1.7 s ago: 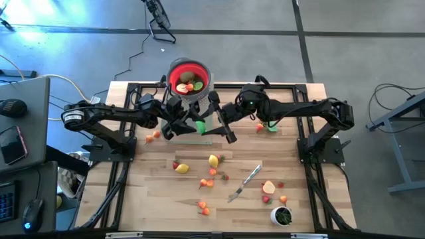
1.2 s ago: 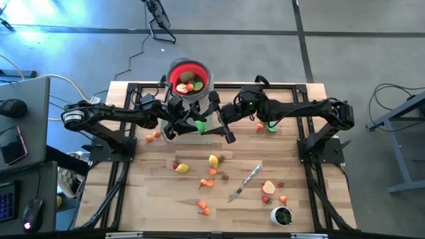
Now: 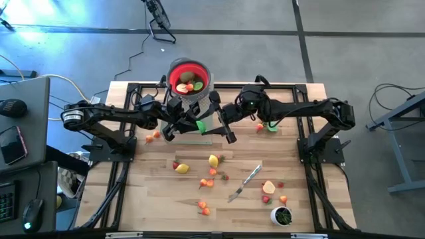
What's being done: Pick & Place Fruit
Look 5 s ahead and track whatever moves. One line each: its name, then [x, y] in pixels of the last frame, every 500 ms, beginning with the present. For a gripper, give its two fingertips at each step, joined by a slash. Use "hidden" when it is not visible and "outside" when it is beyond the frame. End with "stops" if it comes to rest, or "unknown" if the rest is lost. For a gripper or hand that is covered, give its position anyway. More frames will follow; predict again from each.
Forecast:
green lime half: [201, 127] [202, 126] [201, 126] [203, 127] [210, 125] [217, 122] [216, 113] [203, 94] [190, 75] [186, 75] [183, 80]
robot's left gripper: [204, 125]/[202, 127] [204, 124]/[202, 126] [203, 126]/[201, 128] [203, 127]/[201, 129] [204, 127]/[201, 129] [212, 123]/[210, 125] [217, 104]/[218, 106] [191, 74]/[193, 76] [182, 71]/[184, 72] [183, 71]/[188, 75] [190, 73]/[192, 76]
robot's right gripper: [201, 132]/[197, 121] [202, 134]/[196, 120] [204, 131]/[198, 115] [219, 125]/[215, 109] [234, 121]/[234, 112] [236, 125]/[236, 124] stops

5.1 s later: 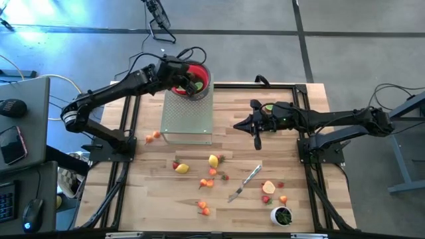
robot's left gripper: [191, 75]/[192, 76] [199, 84]/[199, 84] [191, 111]/[191, 111] [180, 134]/[180, 134] [180, 145]/[180, 145] [180, 145]/[180, 145] [180, 145]/[180, 145] [181, 140]/[181, 140] [182, 145]/[182, 145] stops
robot's right gripper: [233, 126]/[233, 126] [233, 125]/[233, 125] [233, 125]/[233, 125] [234, 126]/[234, 126] [234, 130]/[234, 130] [233, 128]/[233, 128] [234, 137]/[234, 137] [229, 137]/[229, 137] [228, 140]/[228, 140] [222, 154]/[222, 154] [224, 164]/[224, 161]

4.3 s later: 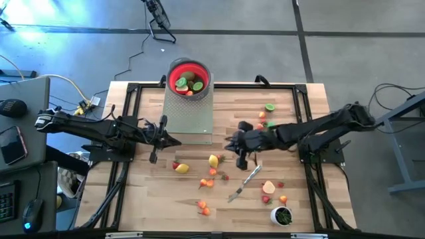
red strawberry: [220, 158] [220, 158] [220, 158] [220, 158] [220, 158] [219, 158] [218, 157] [216, 154] [211, 121] [209, 115] [207, 108]
yellow lemon: [213, 161] [213, 161] [213, 161] [213, 161] [213, 161] [212, 161] [208, 162] [202, 165] [200, 167] stops
robot's left gripper: [181, 144]/[181, 144] [181, 144]/[181, 144] [181, 144]/[181, 144] [181, 144]/[181, 144] [181, 144]/[181, 144] [181, 144]/[181, 144] [181, 144]/[181, 144] [182, 139]/[182, 139] [181, 125]/[181, 125] stops
robot's right gripper: [225, 148]/[225, 148] [224, 161]/[224, 161] [224, 167]/[225, 159] [222, 166]/[224, 159] [222, 164]/[223, 159] [223, 163]/[223, 161] [223, 162]/[223, 162] [223, 154]/[223, 154] [218, 124]/[218, 124] [216, 107]/[216, 107] [213, 110]/[213, 110]

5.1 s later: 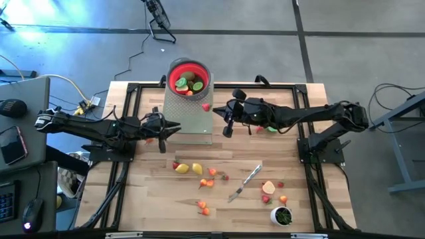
red strawberry: [207, 107] [206, 109] [204, 113] [201, 118] [198, 118] [195, 119] stops
yellow lemon: [197, 169] [197, 168] [199, 167] [201, 167] [205, 164] [209, 162] [214, 161] [220, 160] [228, 159] [236, 160] [243, 161]
robot's left gripper: [181, 124]/[181, 128] [185, 121]/[188, 133] [188, 115]/[191, 126] [196, 116]/[195, 128] [200, 117]/[198, 130] [200, 115]/[199, 128] [200, 116]/[199, 128] [200, 116]/[199, 128] stops
robot's right gripper: [213, 110]/[213, 110] [213, 111]/[213, 111] [212, 115]/[212, 115] [209, 120]/[209, 120] [206, 120]/[206, 120] [203, 122]/[203, 122] [200, 121]/[200, 121] [200, 121]/[200, 121] [200, 121]/[201, 121] [200, 121]/[201, 121] [204, 124]/[206, 116]

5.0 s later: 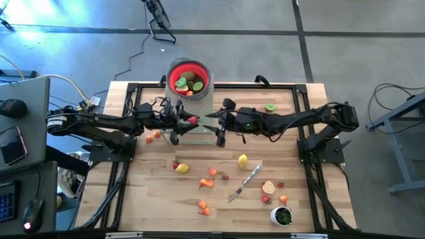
red strawberry: [193, 119] [190, 106] [186, 92] [183, 78] [182, 82] [181, 86] hidden [181, 90] stops
yellow lemon: [243, 161] [247, 162] [251, 163] [256, 165] stops
robot's left gripper: [200, 118]/[199, 125] [200, 105]/[201, 111] [195, 84]/[198, 89] [184, 76]/[188, 80] [182, 76]/[189, 82] [188, 81]/[192, 85] [197, 95]/[199, 100] [202, 114]/[203, 119] [203, 123]/[204, 129] stops
robot's right gripper: [204, 124]/[206, 116] [211, 119]/[214, 109] [213, 117]/[216, 107] [214, 111]/[218, 101] [214, 111]/[218, 101] [214, 111]/[218, 101] [214, 119]/[218, 110] [222, 138]/[225, 129] [236, 160]/[239, 151] [232, 162]/[236, 154] [244, 153]/[250, 148]

